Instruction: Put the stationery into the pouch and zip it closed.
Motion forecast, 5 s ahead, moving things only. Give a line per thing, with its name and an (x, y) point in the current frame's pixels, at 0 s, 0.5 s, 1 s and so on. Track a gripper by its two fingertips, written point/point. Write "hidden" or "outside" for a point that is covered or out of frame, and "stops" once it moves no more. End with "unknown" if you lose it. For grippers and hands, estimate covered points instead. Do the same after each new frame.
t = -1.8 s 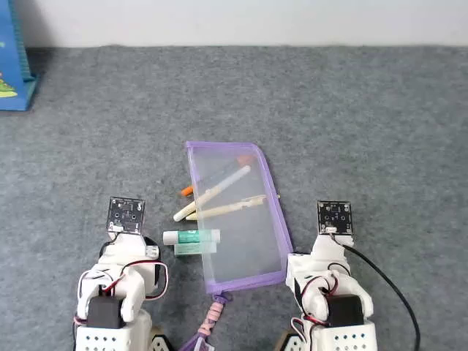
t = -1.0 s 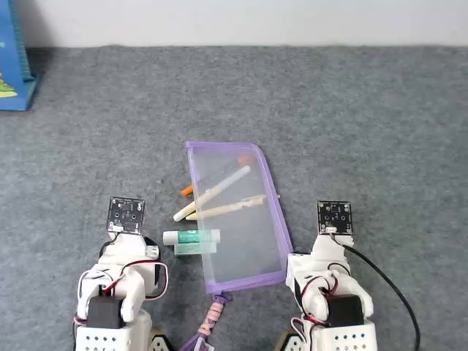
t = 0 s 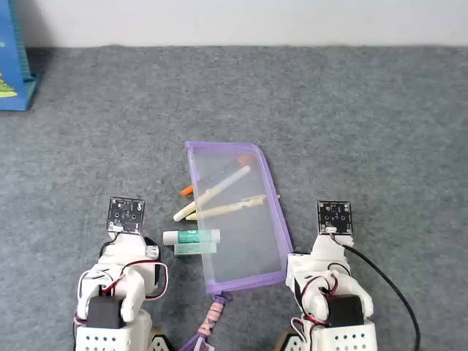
purple mesh zipper pouch: (238, 216) (239, 217) (239, 217) (239, 218) (239, 218) (238, 216) (229, 193) (218, 165) stops
green and white glue stick: (192, 237) (192, 237) (192, 237) (192, 237) (192, 237) (192, 236) (191, 231) (191, 225) stops
right gripper: (300, 254)/(307, 254) (298, 252)/(305, 251) (296, 250)/(303, 249) (291, 250)/(298, 248) (272, 258)/(288, 249) (258, 265)/(277, 254) (260, 242)/(275, 234) (262, 214)/(273, 209) (235, 242)/(251, 233) (224, 253)/(243, 240) (233, 250)/(249, 240)

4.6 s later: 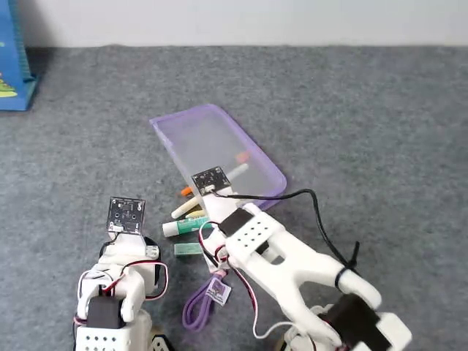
purple mesh zipper pouch: (218, 165) (219, 164) (221, 164) (222, 163) (221, 162) (218, 164) (214, 166) (214, 166) (215, 165) (214, 167) (208, 162)
left gripper: (140, 238)/(146, 238) (140, 238)/(146, 238) (140, 238)/(146, 238) (140, 238)/(146, 238) (140, 238)/(146, 238) (138, 234)/(144, 234) (136, 230)/(142, 230) (141, 215)/(151, 217) (171, 219)/(209, 234) (177, 210)/(212, 224) (171, 205)/(196, 211)
right gripper: (222, 255)/(241, 242) (236, 248)/(251, 239) (250, 242)/(261, 236) (259, 236)/(266, 233) (246, 233)/(254, 229) (238, 229)/(246, 224) (230, 225)/(238, 220) (229, 224)/(237, 219) (221, 221)/(234, 214) (219, 234)/(232, 226) (218, 237)/(232, 228)

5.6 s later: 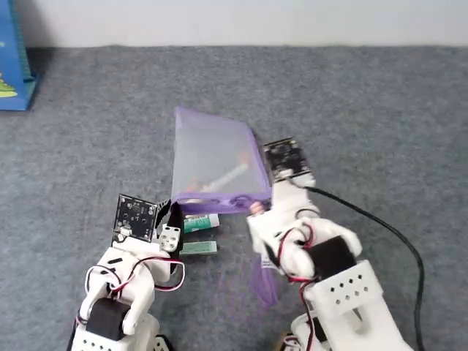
purple mesh zipper pouch: (218, 163) (216, 165) (225, 170) (225, 173) (222, 185) (186, 177) (144, 169) (134, 181) (129, 186) stops
black marker with orange ends: (219, 171) (219, 171) (219, 171) (219, 171) (218, 170) (217, 169) (217, 169) (217, 169) (229, 169) (249, 168) (269, 168)
cream pen with pale blue cap: (210, 191) (210, 191) (210, 191) (210, 191) (211, 192) (213, 195) (213, 195) (213, 195) (214, 196) (215, 198) (217, 200)
left gripper: (169, 200)/(176, 203) (164, 199)/(177, 202) (166, 198)/(196, 208) (172, 194)/(198, 209) (171, 192)/(179, 205) (126, 188)/(138, 192) (88, 184)/(99, 190) (80, 192)/(92, 198) (77, 195)/(89, 201) stops
right gripper: (255, 217)/(266, 211) (283, 209)/(294, 204) (278, 214)/(292, 211) (277, 216)/(292, 213) (287, 213)/(326, 214) (288, 210)/(330, 210) (277, 201)/(313, 191) (255, 190)/(279, 171) (254, 183)/(270, 165) (267, 179)/(278, 166) (280, 175)/(286, 168)

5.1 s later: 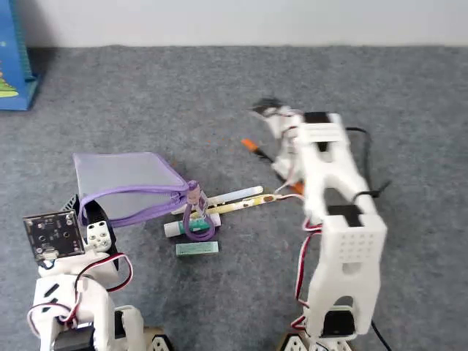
purple mesh zipper pouch: (129, 187) (140, 191) (148, 194) (148, 197) (152, 197) (162, 195) (173, 186) stops
black marker with orange ends: (273, 167) (325, 178) (329, 181) (327, 179) (332, 186) (327, 196) (293, 192) (229, 132) (193, 133) (187, 149) (174, 167)
left gripper: (77, 195)/(89, 201) (88, 192)/(100, 198) (97, 188)/(106, 192) (96, 190)/(105, 195) (100, 190)/(109, 195) (109, 185)/(118, 190) (118, 174)/(127, 178) stops
right gripper: (282, 174)/(288, 168) (322, 181)/(331, 173) (312, 181)/(329, 166) (295, 180)/(318, 159) (298, 173)/(315, 156) (298, 155)/(308, 150) (279, 146)/(295, 143) (220, 92)/(235, 88) (182, 98)/(198, 93) (177, 124)/(194, 116) (169, 143)/(189, 132)

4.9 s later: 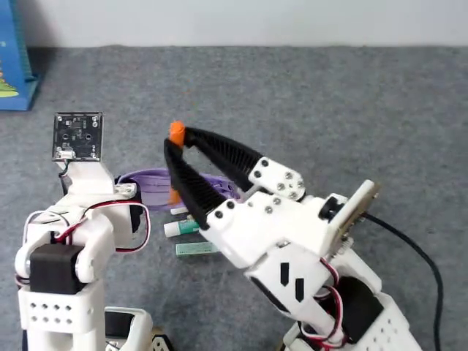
purple mesh zipper pouch: (175, 189) (174, 188) (169, 187) (147, 184) (126, 182) (126, 182) (126, 182) (126, 182) (133, 182) (143, 181) (147, 181)
black marker with orange ends: (175, 164) (169, 181) (160, 194) (143, 194) (126, 193) (126, 193) (126, 193) (126, 193) (130, 193) (135, 192) (135, 192)
yellow patterned pen: (234, 206) (234, 206) (234, 206) (234, 206) (234, 206) (234, 206) (234, 206) (241, 209) (260, 203) (251, 186) (221, 177)
green and white glue stick: (192, 225) (192, 225) (192, 225) (192, 225) (192, 225) (192, 225) (192, 225) (194, 234) (202, 242) (207, 243) (207, 243)
left gripper: (118, 176)/(127, 180) (118, 176)/(127, 180) (114, 177)/(123, 180) (95, 181)/(104, 182) (75, 184)/(84, 184) (75, 184)/(84, 184) (75, 184)/(84, 184) (75, 184)/(84, 184) (82, 184)/(91, 185) (92, 183)/(101, 184) (95, 181)/(105, 183)
right gripper: (167, 141)/(185, 132) (178, 148)/(206, 129) (192, 157)/(228, 133) (225, 173)/(257, 163) (257, 189)/(286, 193) (262, 189)/(284, 198) (257, 189)/(278, 200) (265, 191)/(278, 199) (281, 174)/(289, 178) (262, 152)/(274, 151) (228, 148)/(242, 142)

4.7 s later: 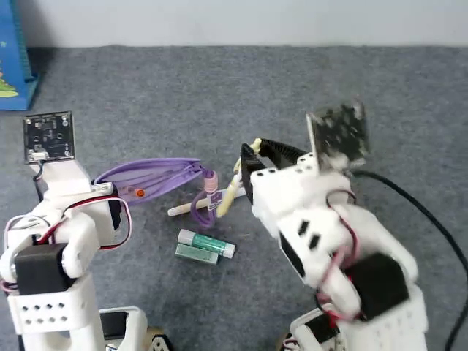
purple mesh zipper pouch: (146, 181) (147, 181) (147, 182) (145, 183) (137, 182) (129, 184) (122, 186) (122, 186) (123, 187) (125, 190) (127, 190)
black marker with orange ends: (136, 192) (135, 192) (134, 193) (131, 193) (124, 193) (118, 195) (113, 197) stops
yellow patterned pen: (238, 178) (209, 176) (180, 175) (159, 176) (150, 181) (143, 184) (136, 186) stops
cream pen with pale blue cap: (214, 200) (214, 200) (214, 200) (214, 200) (214, 200) (214, 200) (214, 200) (214, 200) (213, 203) (217, 212) (245, 194)
left gripper: (95, 181)/(105, 183) (95, 181)/(105, 183) (95, 181)/(105, 183) (92, 182)/(102, 183) (85, 184)/(95, 185) (78, 186)/(87, 186) (70, 188)/(80, 188) (70, 188)/(80, 188) (70, 188)/(80, 188) stops
right gripper: (245, 146)/(260, 141) (217, 149)/(230, 143) (188, 153)/(201, 145) (186, 155)/(198, 147) (225, 154)/(234, 150) (231, 167)/(247, 169) (228, 183)/(253, 192) (230, 184)/(252, 194) (235, 187)/(246, 195) (245, 181)/(254, 187) (266, 157)/(276, 159)

